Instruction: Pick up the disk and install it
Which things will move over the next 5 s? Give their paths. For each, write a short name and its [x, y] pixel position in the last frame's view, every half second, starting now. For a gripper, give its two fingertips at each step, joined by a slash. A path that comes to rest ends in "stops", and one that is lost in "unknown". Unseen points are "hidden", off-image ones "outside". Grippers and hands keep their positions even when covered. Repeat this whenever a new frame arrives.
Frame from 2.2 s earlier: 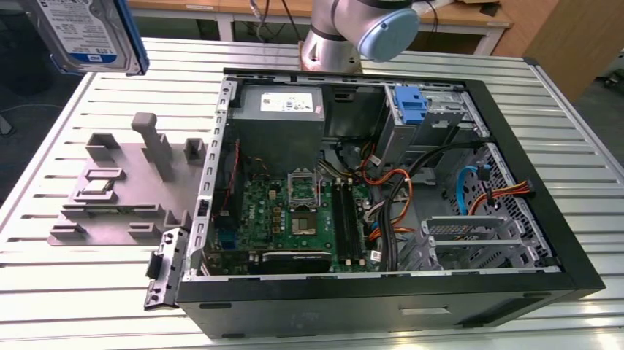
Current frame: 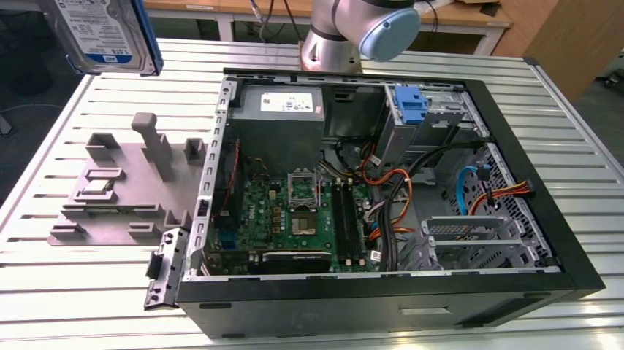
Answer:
hard disk in blue caddy: [97, 18] [102, 19] [106, 19] [109, 20] [110, 22] [110, 24] [110, 25] [111, 26] [114, 27] [120, 28] [128, 28]

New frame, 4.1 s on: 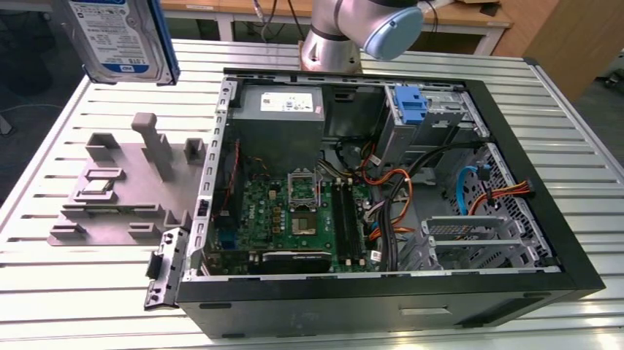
hard disk in blue caddy: [115, 27] [121, 28] [129, 28] [134, 28] [136, 29] [136, 31] [136, 33] [137, 34] [142, 34] [152, 35] [159, 36]
gripper: outside outside outside outside outside/[91, 1] outside/[89, 5] outside/[87, 9] outside/[89, 8] outside/[99, 9] outside/[109, 10] outside/[119, 10]

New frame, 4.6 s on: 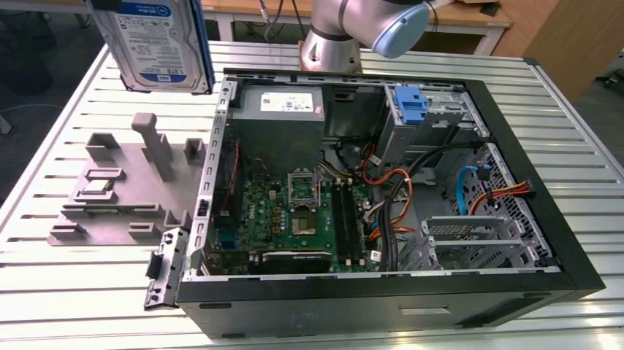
hard disk in blue caddy: [152, 35] [160, 36] [165, 36] [168, 36] [168, 36] [170, 36] [175, 36] [181, 36] [185, 37] [188, 37] [192, 37]
gripper: outside/[111, 10] outside/[121, 10] outside/[128, 11] outside/[129, 11] outside/[129, 11] outside/[131, 11] outside/[138, 11] outside/[145, 12] outside/[150, 12] stops

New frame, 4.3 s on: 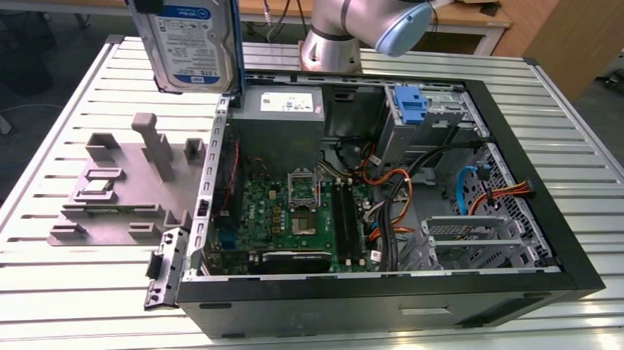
hard disk in blue caddy: [187, 37] [190, 37] [194, 37] [197, 38] [200, 38] [203, 38] [206, 39] [208, 39] [216, 39] [227, 40] [239, 41]
gripper: outside/[151, 12] [158, 1]/[151, 14] [158, 1]/[151, 14] [164, 2]/[157, 15] [172, 2]/[165, 15] [176, 3]/[170, 16] [179, 3]/[173, 16] [180, 3]/[175, 16] [181, 4]/[176, 17] [192, 5]/[188, 18] [211, 7]/[207, 20]

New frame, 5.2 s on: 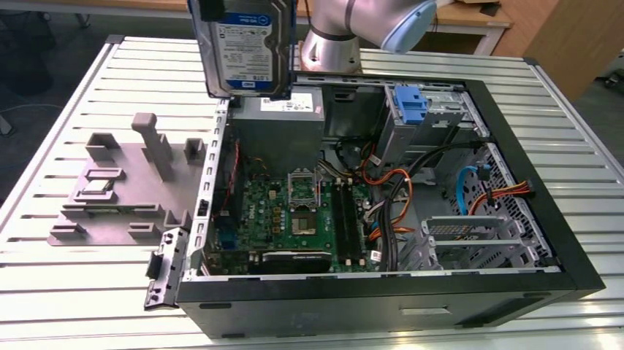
hard disk in blue caddy: [244, 41] [248, 43] [253, 45] [258, 47] [262, 49] [267, 50] [274, 51] [279, 52] [284, 53] [288, 55] [292, 56]
gripper: [217, 7]/[213, 20] [225, 8]/[222, 21] [228, 12]/[225, 25] [230, 15]/[227, 29] [235, 16]/[232, 30] [241, 17]/[238, 31] [247, 18]/[245, 32] [252, 19]/[250, 33] [257, 20]/[256, 34] [262, 22]/[260, 36] [266, 23]/[264, 37]

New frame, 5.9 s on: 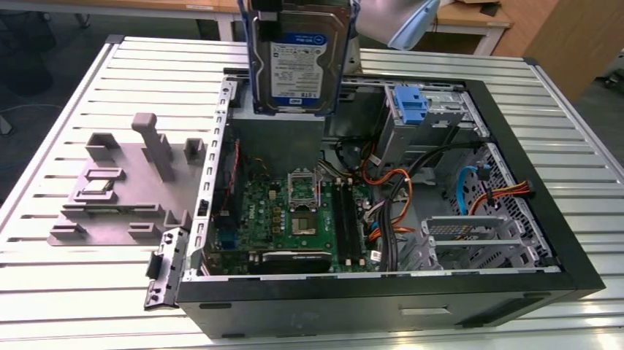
hard disk in blue caddy: [297, 58] [301, 59] [306, 59] [310, 60] [313, 61] [315, 62] [317, 62] stops
gripper: [271, 26]/[269, 40] [274, 27]/[272, 41] [278, 28]/[277, 42] [283, 29]/[282, 43] [288, 30]/[286, 44] [291, 30]/[290, 44] [293, 31]/[292, 45] [294, 34]/[293, 49] stops

